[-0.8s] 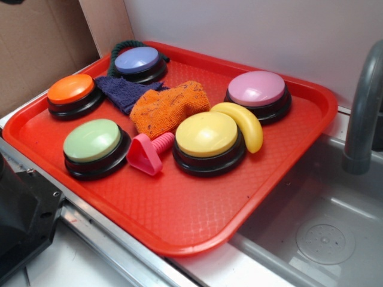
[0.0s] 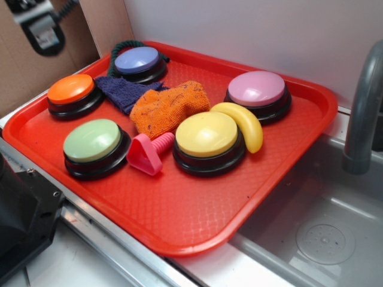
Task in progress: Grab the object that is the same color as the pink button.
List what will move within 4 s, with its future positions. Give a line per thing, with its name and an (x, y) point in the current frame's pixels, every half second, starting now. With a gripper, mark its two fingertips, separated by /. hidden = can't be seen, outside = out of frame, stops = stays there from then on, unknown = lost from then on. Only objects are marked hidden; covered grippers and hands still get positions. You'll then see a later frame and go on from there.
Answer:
pink toy screw: (150, 152) (150, 152) (150, 152) (150, 152) (152, 152) (150, 146) (127, 115) (99, 54) (83, 18)
orange cloth: (169, 109) (169, 109) (169, 109) (169, 109) (169, 109) (169, 108) (164, 103) (161, 108) (159, 111)
robot's right gripper: (48, 27)/(60, 46) (130, 77)/(128, 110) (159, 112)/(145, 149) (154, 128)/(137, 161) (155, 143)/(145, 160) (155, 145)/(148, 160) (128, 108)/(129, 120) (90, 40)/(104, 49) (66, 5)/(87, 11)

